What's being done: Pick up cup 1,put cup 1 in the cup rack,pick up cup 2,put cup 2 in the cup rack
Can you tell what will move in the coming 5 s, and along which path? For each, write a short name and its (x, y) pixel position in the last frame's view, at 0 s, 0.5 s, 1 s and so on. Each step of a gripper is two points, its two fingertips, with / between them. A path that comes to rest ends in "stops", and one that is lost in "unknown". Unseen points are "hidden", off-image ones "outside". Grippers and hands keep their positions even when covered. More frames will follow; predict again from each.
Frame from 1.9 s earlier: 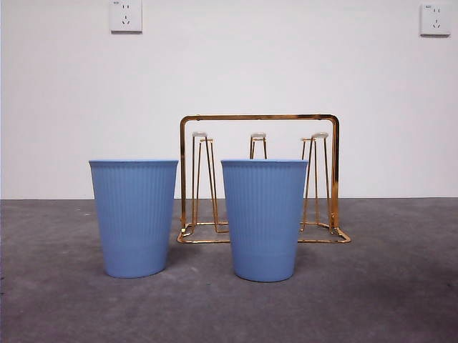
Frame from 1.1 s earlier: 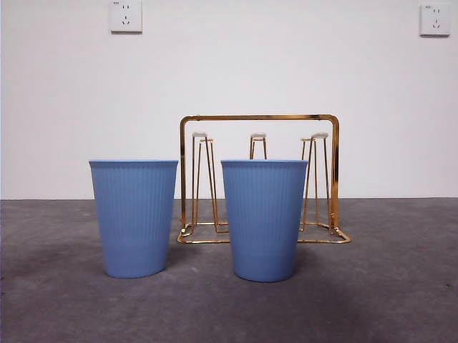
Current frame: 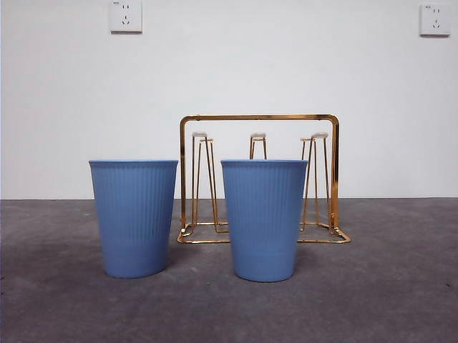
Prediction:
blue ribbed cup: (264, 217) (264, 217) (264, 217) (272, 202) (288, 67) hidden hidden hidden hidden hidden hidden
right gripper: outside (426, 3)/(436, 21) (257, 161)/(324, 178) (302, 180)/(311, 183) (324, 54)/(333, 58) outside outside outside outside outside outside

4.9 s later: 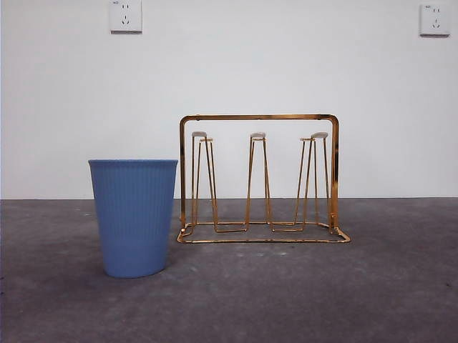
blue ribbed cup: hidden hidden (307, 7) (321, 30) (330, 67) (324, 97) (321, 132) (321, 164) (323, 176) (325, 177) (328, 174)
left gripper: outside outside outside (303, 35)/(357, 21) (304, 61)/(357, 49) (300, 90)/(351, 83) (299, 123)/(347, 120) (299, 154)/(347, 154) (300, 165)/(348, 165) (300, 169)/(353, 168) (293, 223)/(359, 223)

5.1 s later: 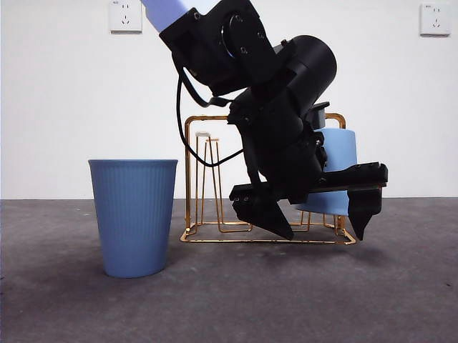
blue ribbed cup: (134, 216) (134, 216) (134, 216) (134, 216) (133, 212) (143, 148) (174, 4) hidden hidden hidden hidden
right gripper: outside outside outside (140, 121)/(198, 152) (139, 166)/(186, 184) (168, 189)/(175, 193) outside outside outside outside outside
left gripper: (291, 239)/(361, 240) (306, 207)/(384, 192) outside outside outside outside outside outside outside outside outside

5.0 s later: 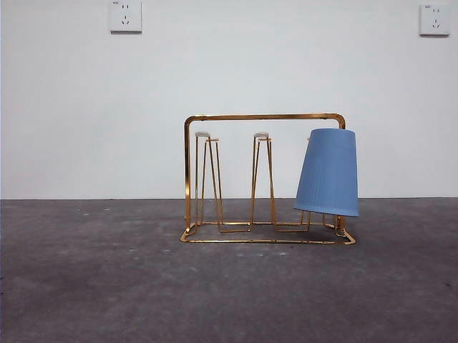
blue ribbed cup: hidden hidden hidden hidden (192, 18) (195, 46) (201, 101) (203, 129) (195, 144) (197, 168) (198, 171)
left gripper: outside outside outside outside (163, 1)/(217, 0) (170, 36)/(221, 33) (179, 91)/(229, 93) (183, 118)/(231, 122) (176, 133)/(223, 138) (177, 156)/(225, 163) (177, 158)/(226, 165)

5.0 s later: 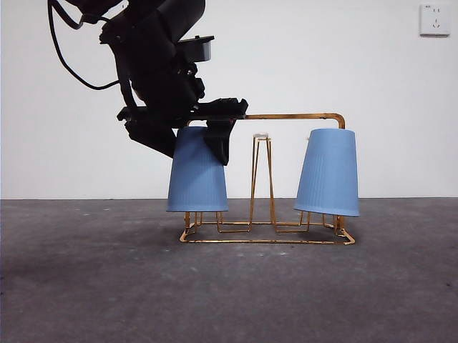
left gripper: (177, 158)/(226, 165) (161, 171)/(217, 174) (138, 123)/(197, 112) (117, 29)/(172, 0) outside outside outside outside outside outside outside

